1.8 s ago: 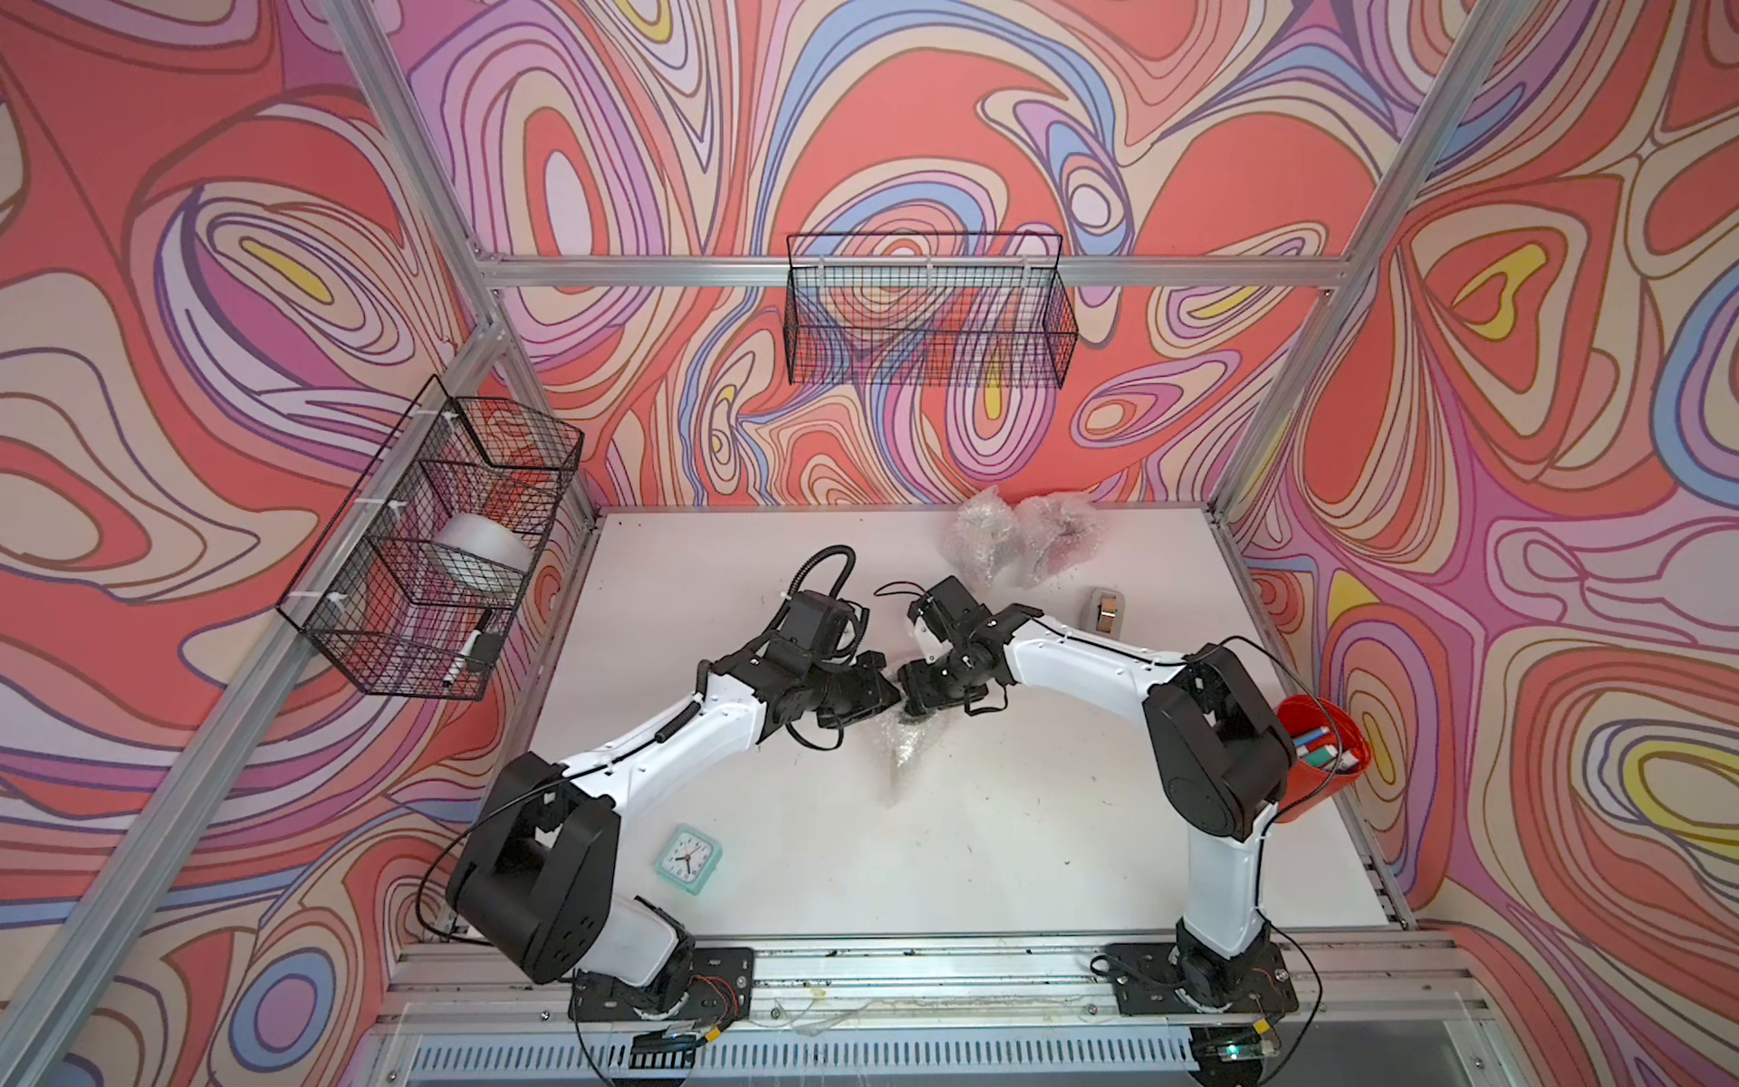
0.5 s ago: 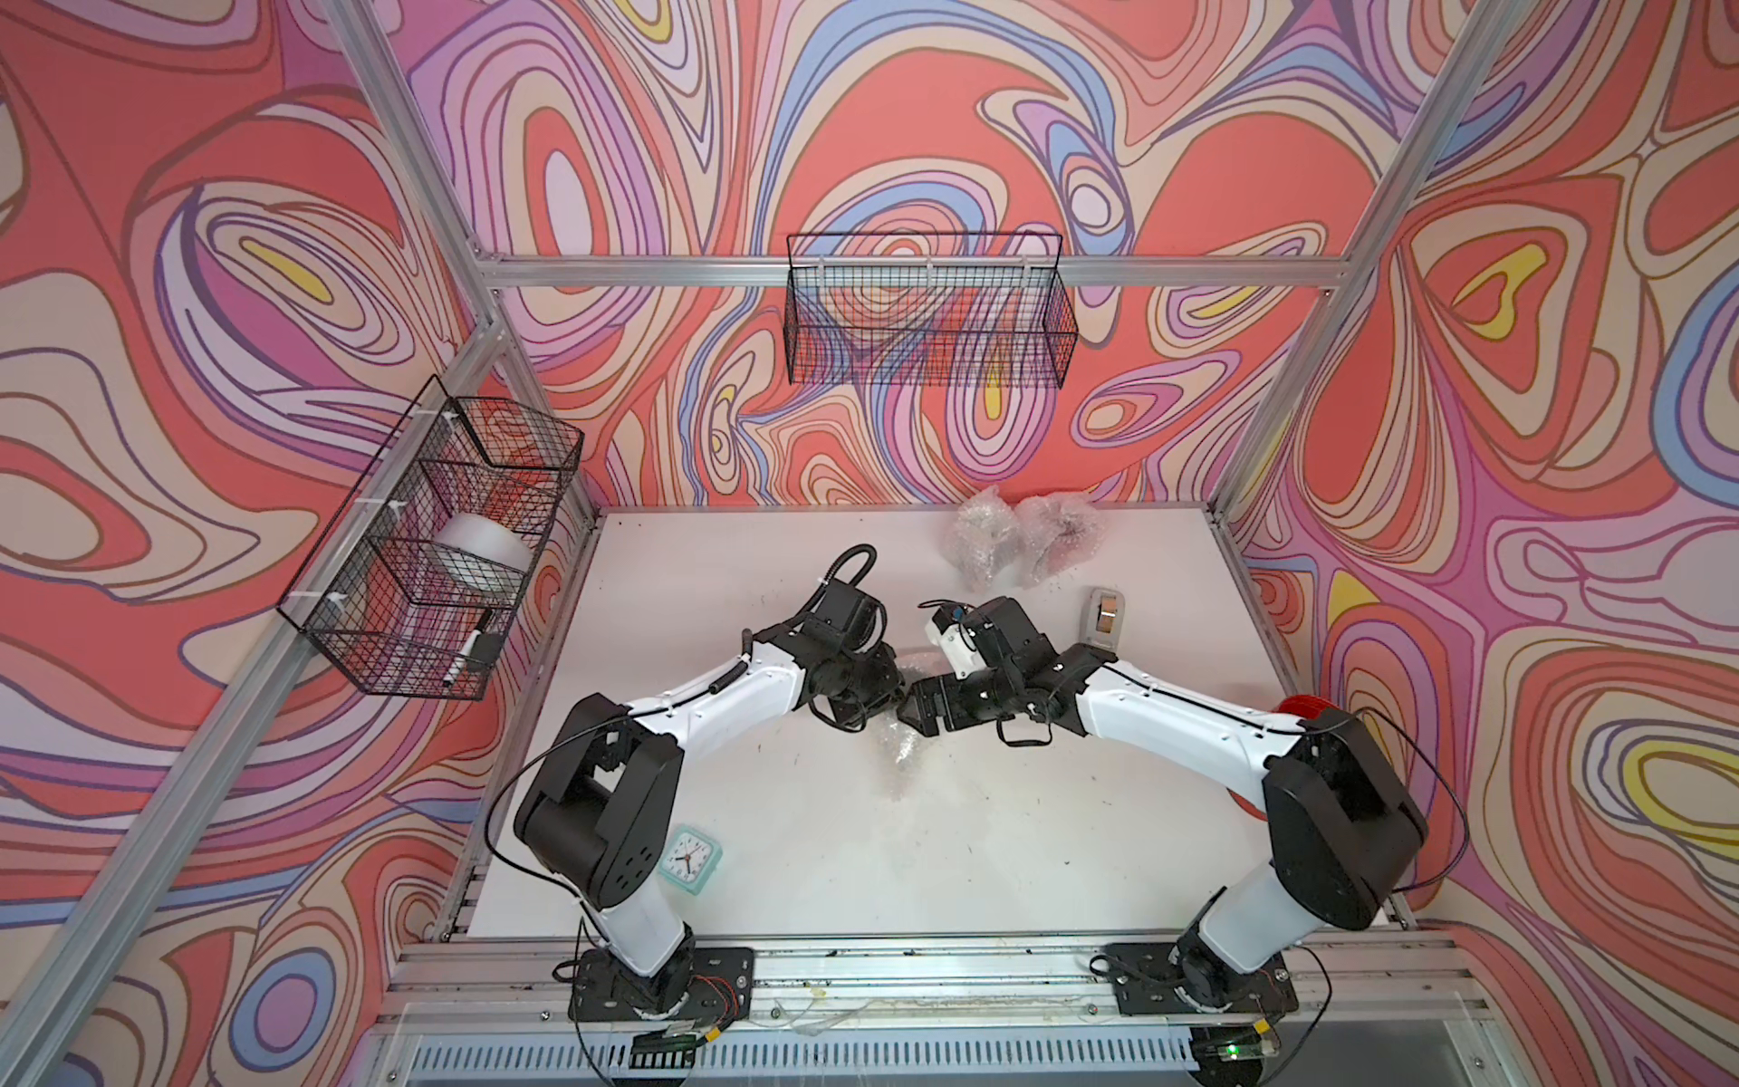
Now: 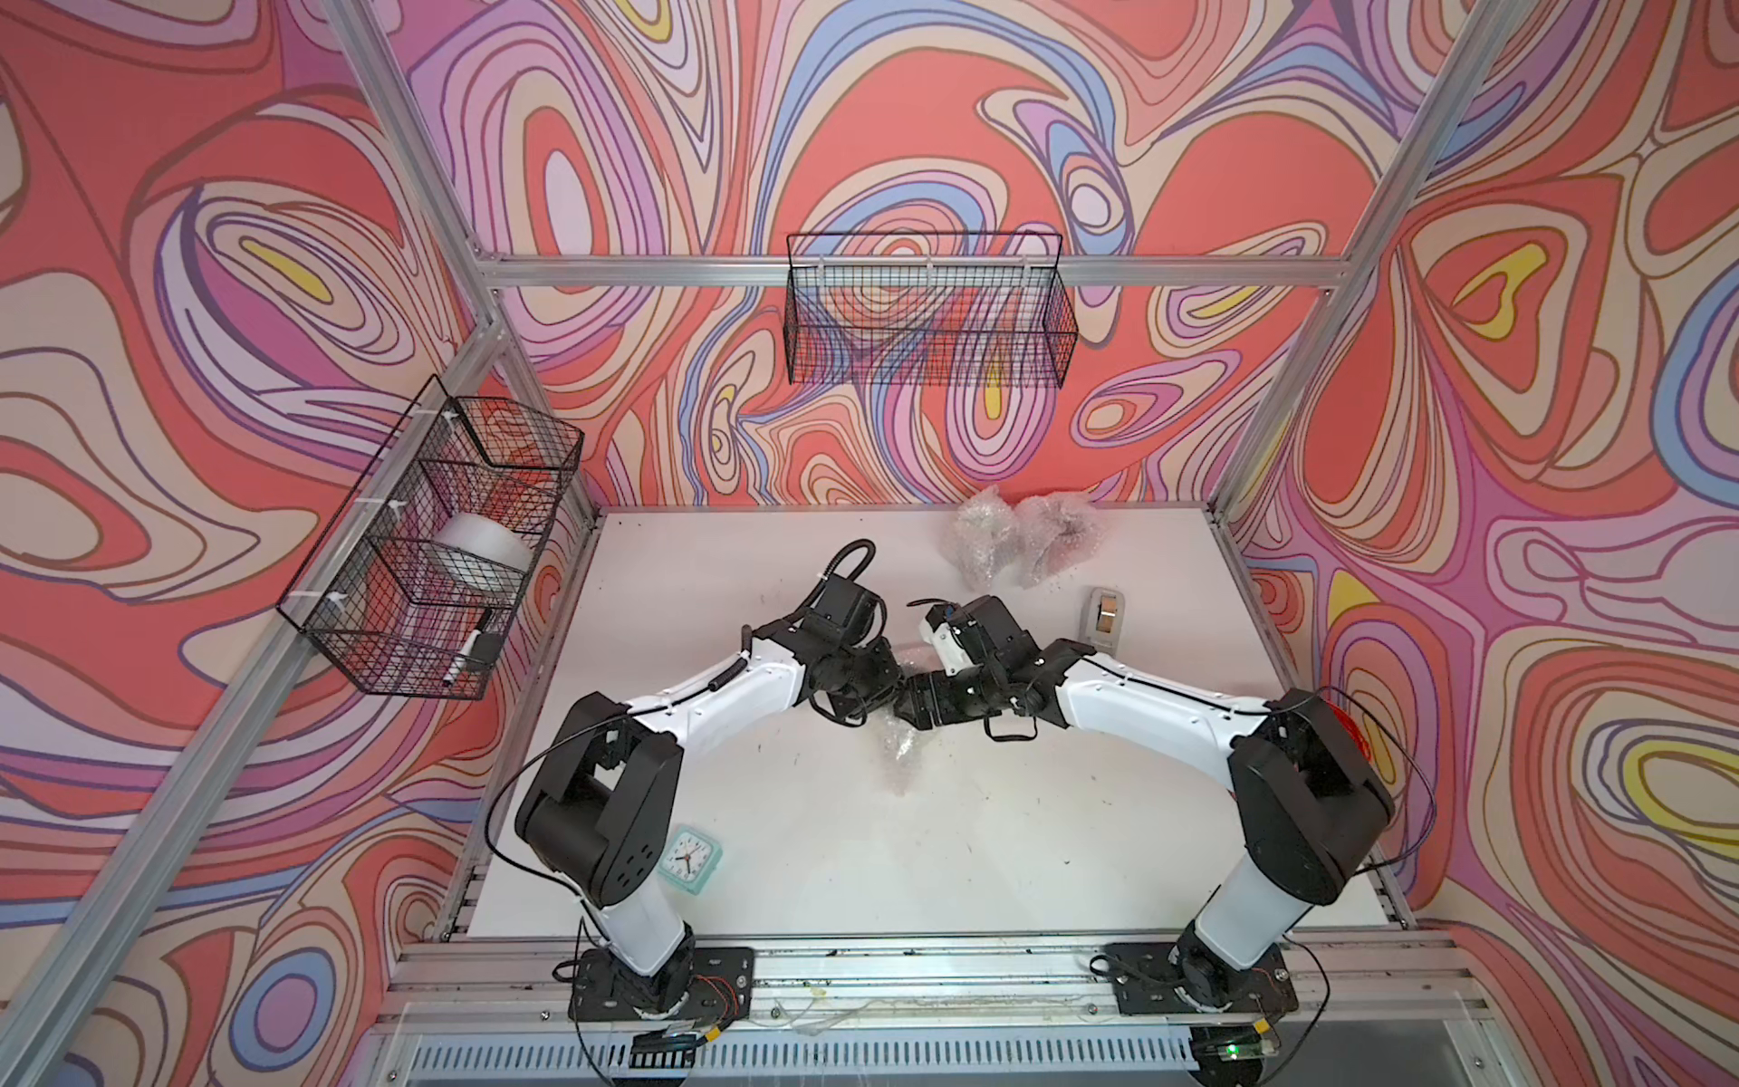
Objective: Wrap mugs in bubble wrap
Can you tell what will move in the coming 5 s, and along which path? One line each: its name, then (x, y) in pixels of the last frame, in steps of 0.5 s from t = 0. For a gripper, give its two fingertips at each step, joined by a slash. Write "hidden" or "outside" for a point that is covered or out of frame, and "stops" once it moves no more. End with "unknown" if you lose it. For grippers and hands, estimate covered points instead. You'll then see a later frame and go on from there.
robot's left gripper: (897, 696)/(905, 691) (840, 662)/(862, 653) (827, 680)/(860, 681) (838, 676)/(870, 678) (843, 686)/(873, 683) (847, 700)/(872, 688) stops
robot's right gripper: (897, 710)/(939, 703) (884, 697)/(921, 687) (880, 692)/(912, 679) (881, 693)/(912, 679) (934, 654)/(981, 649) (1100, 622)/(1123, 638) (1104, 619)/(1118, 631) (1100, 632)/(1113, 643) (1097, 626)/(1109, 637) stops

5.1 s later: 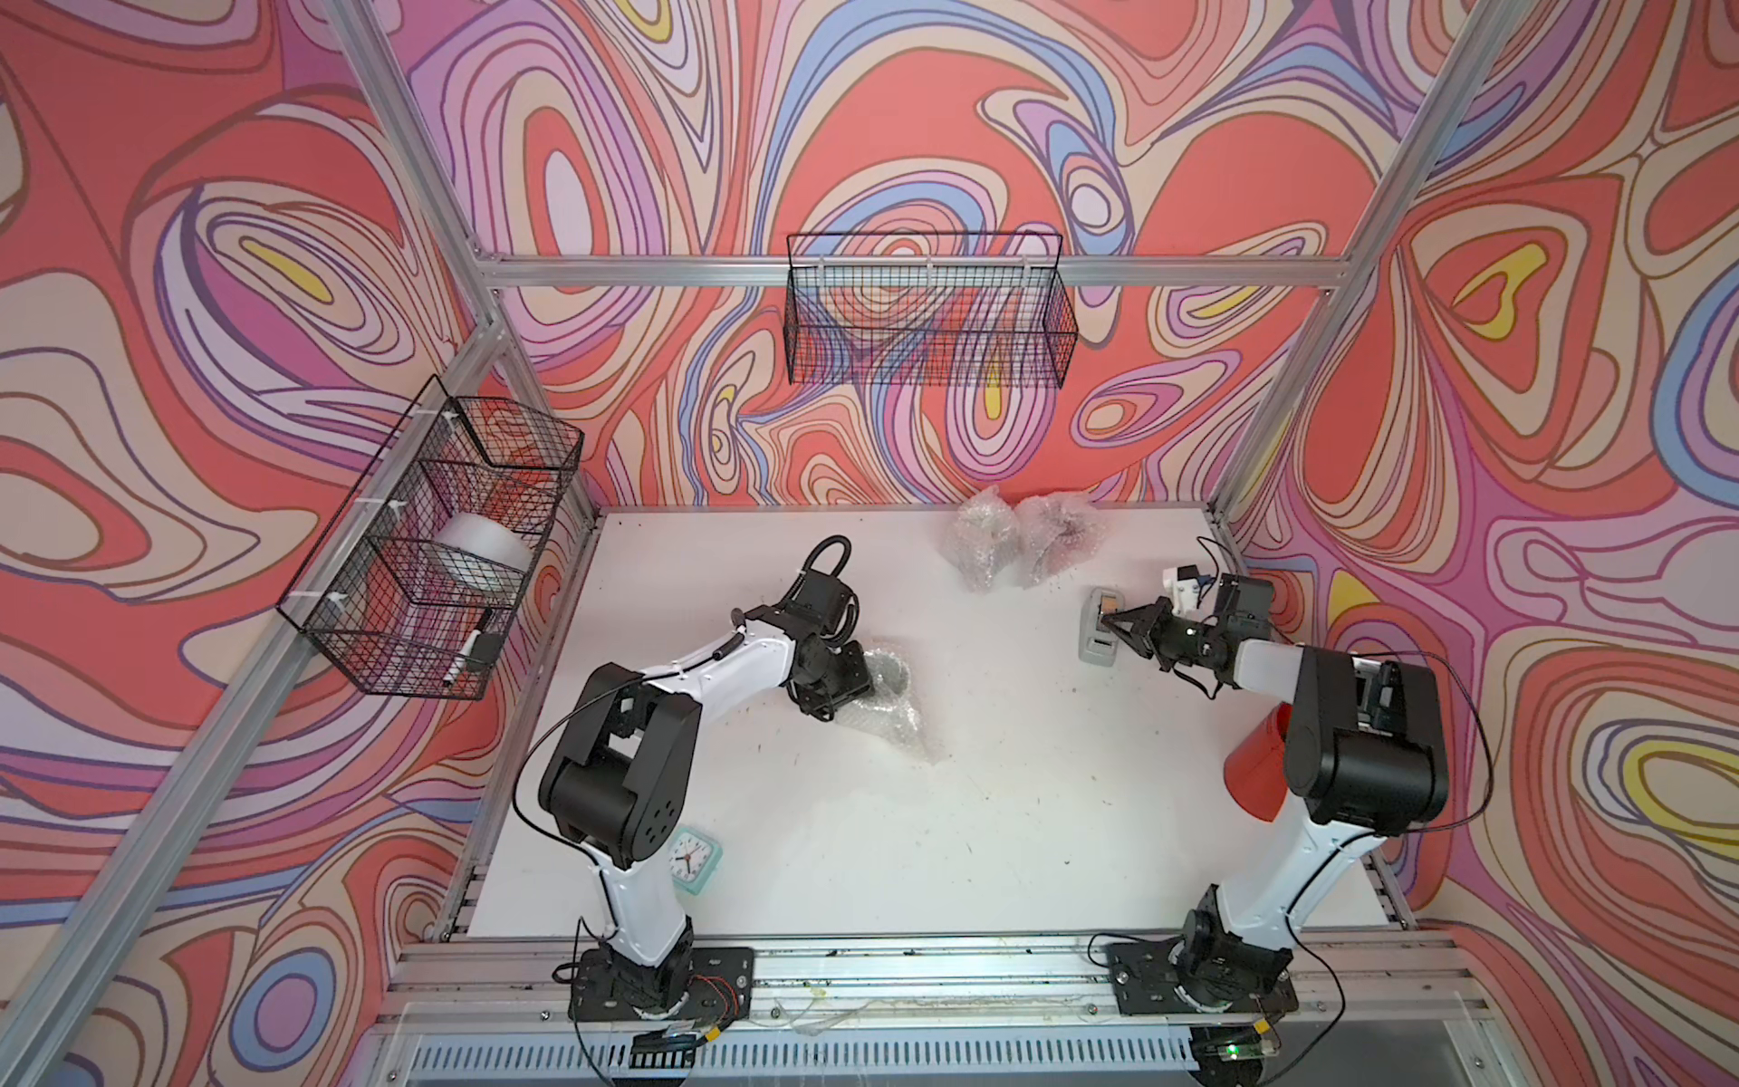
robot's right gripper: (1103, 619)/(1103, 620) (1110, 639)/(1110, 639) (1101, 673)/(1102, 674) (1100, 707)/(1101, 707) (1108, 714)/(1109, 714) (984, 638)/(984, 638) (903, 632)/(903, 632) (896, 676)/(896, 677) (899, 700)/(899, 700) (899, 691)/(907, 692) (904, 683)/(904, 683)

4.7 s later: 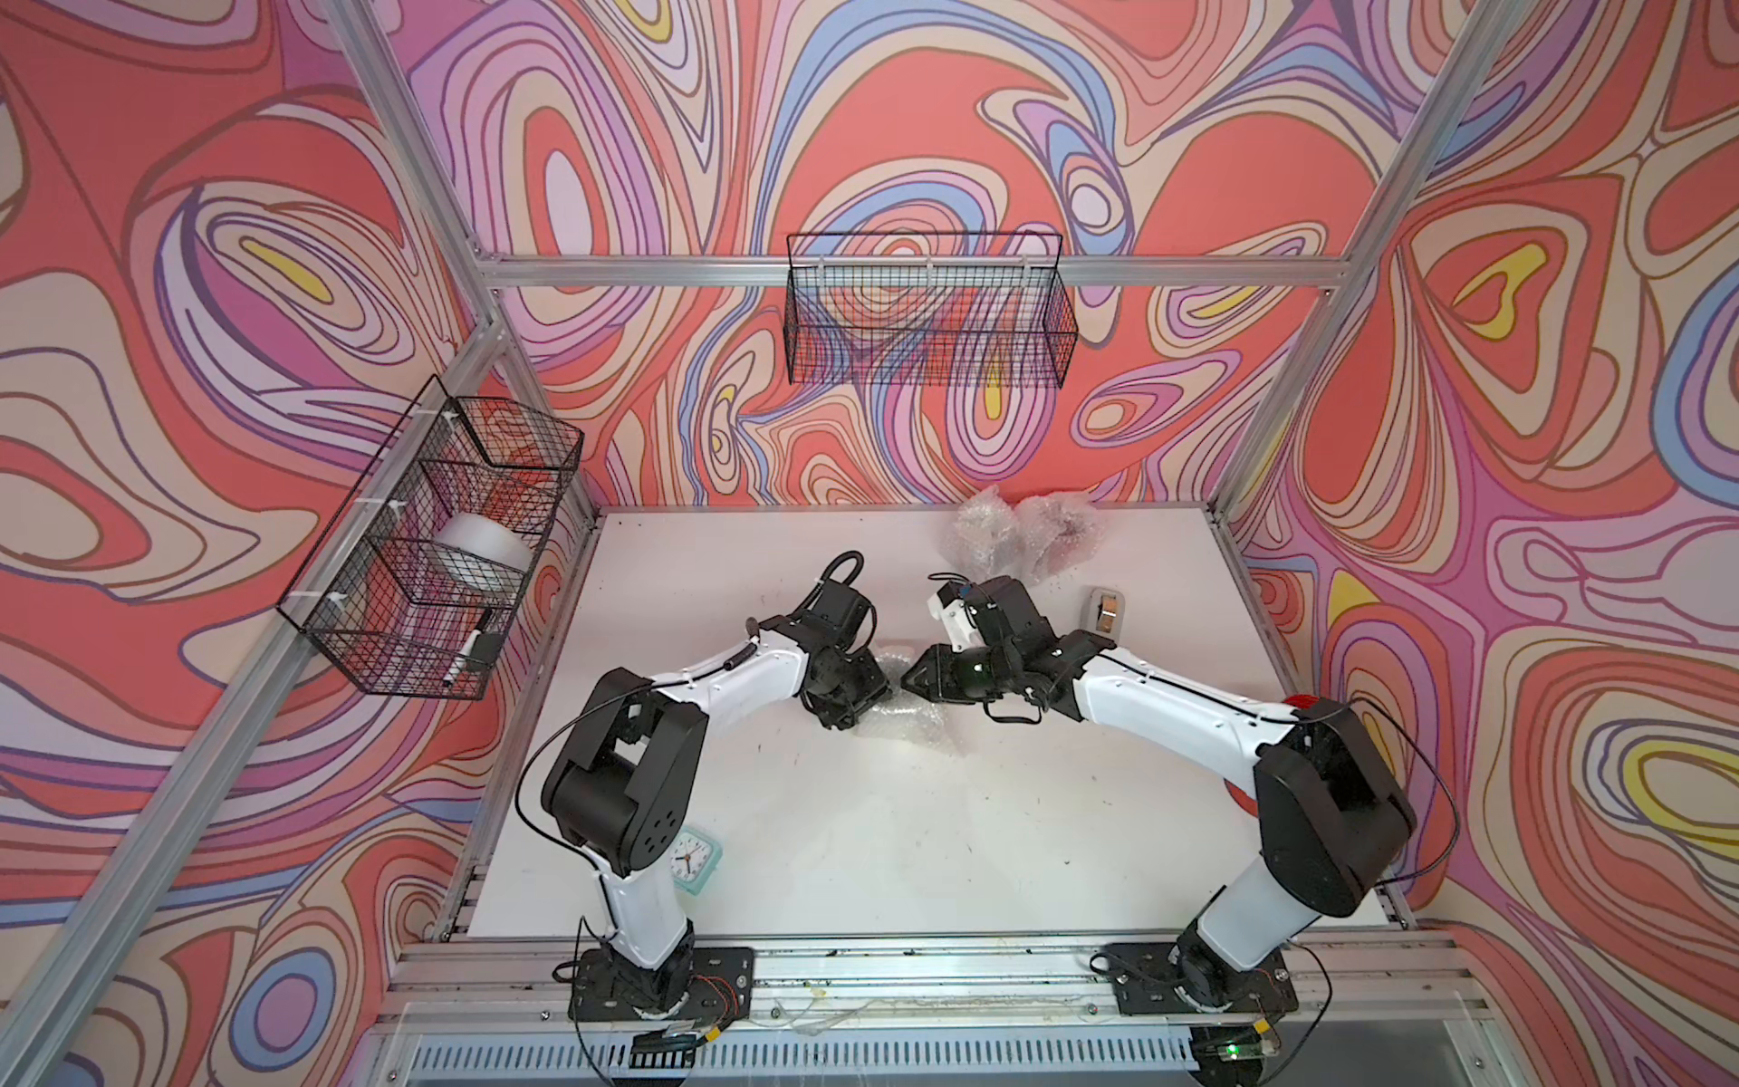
robot's left gripper: (868, 717)/(890, 700) (868, 717)/(890, 700) (872, 714)/(893, 701) (875, 713)/(896, 702) (877, 713)/(898, 702) (878, 712)/(899, 701) (879, 713)/(899, 701) (879, 712)/(899, 701) (879, 712)/(900, 701) (877, 709)/(905, 695) (846, 677)/(883, 659)
robot's right gripper: (901, 683)/(914, 684) (900, 701)/(901, 701) (905, 667)/(908, 667) (897, 634)/(921, 629) (892, 660)/(918, 648) (901, 663)/(919, 655) (907, 631)/(912, 630) (890, 646)/(890, 646) (892, 646)/(893, 646) (942, 648)/(972, 640) (925, 746)/(967, 723)

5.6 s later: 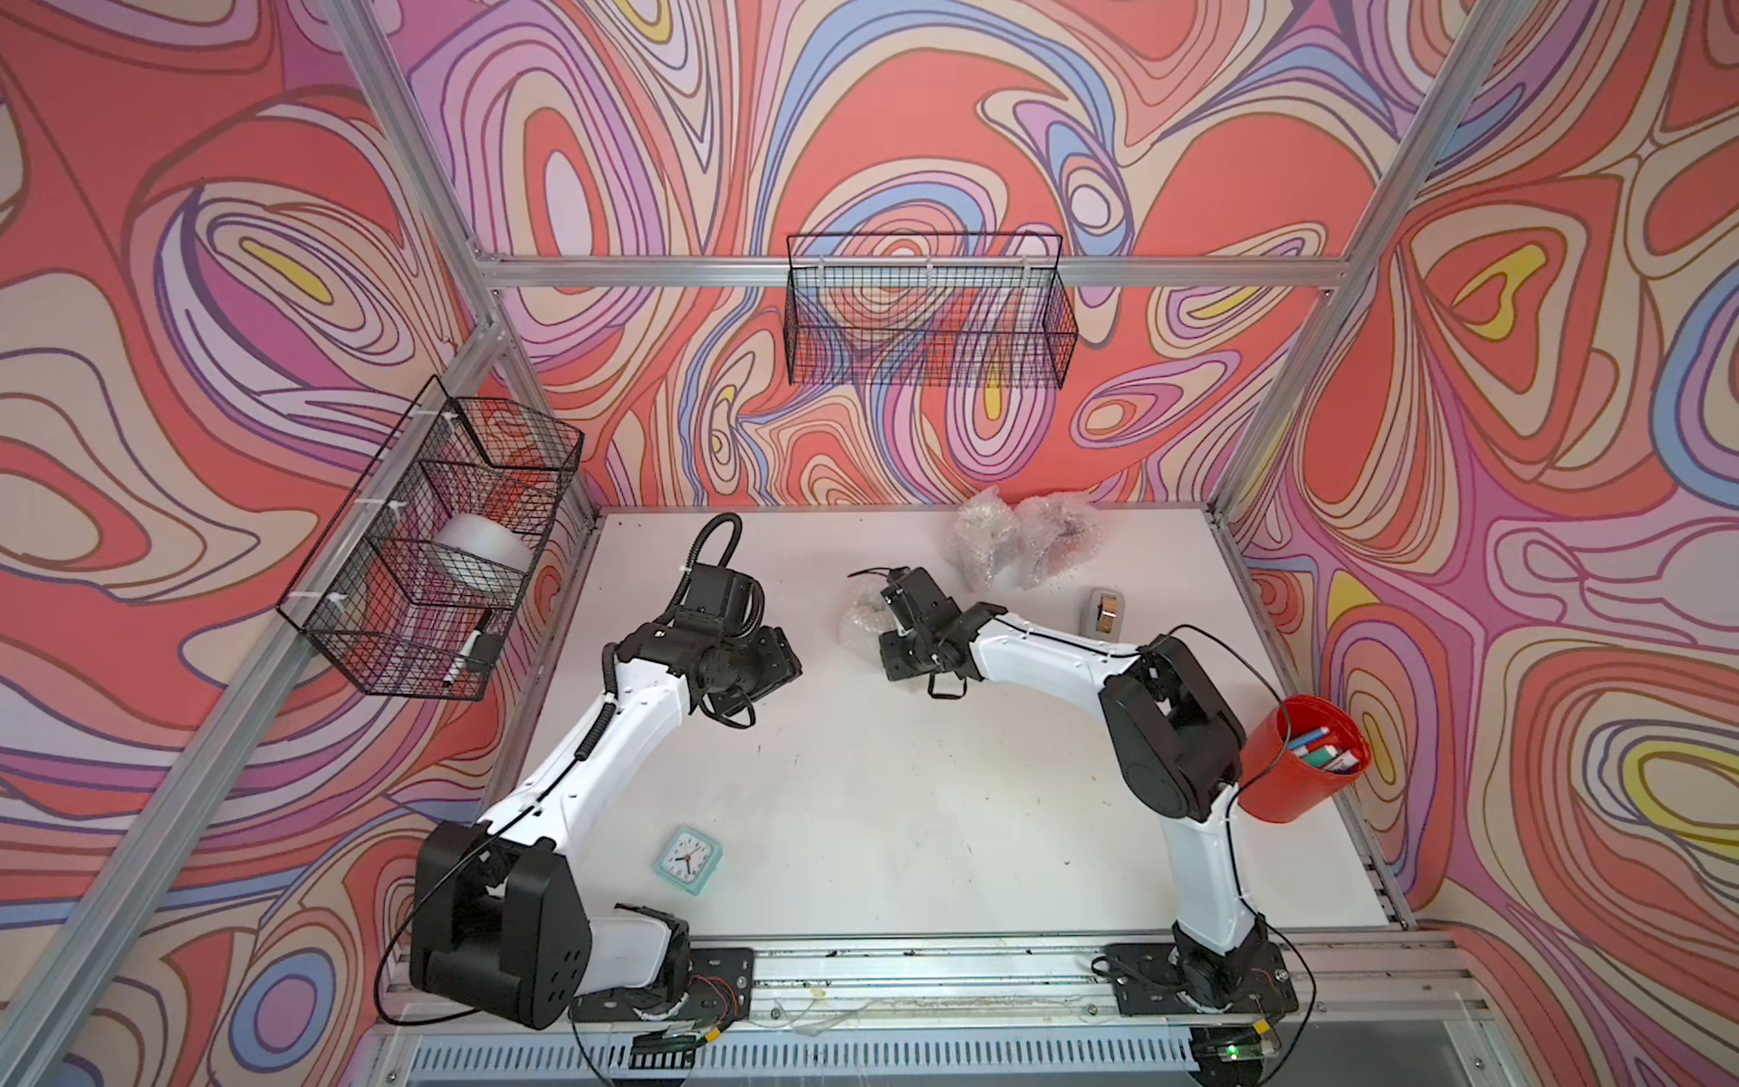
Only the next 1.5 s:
bubble-wrapped white mug: (872, 628) (880, 552) stops
robot's left gripper: (761, 687)/(799, 664) (733, 684)/(794, 656) (658, 720)/(729, 713) (662, 678)/(726, 674)
robot's right gripper: (887, 656)/(911, 650) (892, 583)/(927, 580) (1082, 614)/(1153, 621) (1120, 639)/(1183, 651)

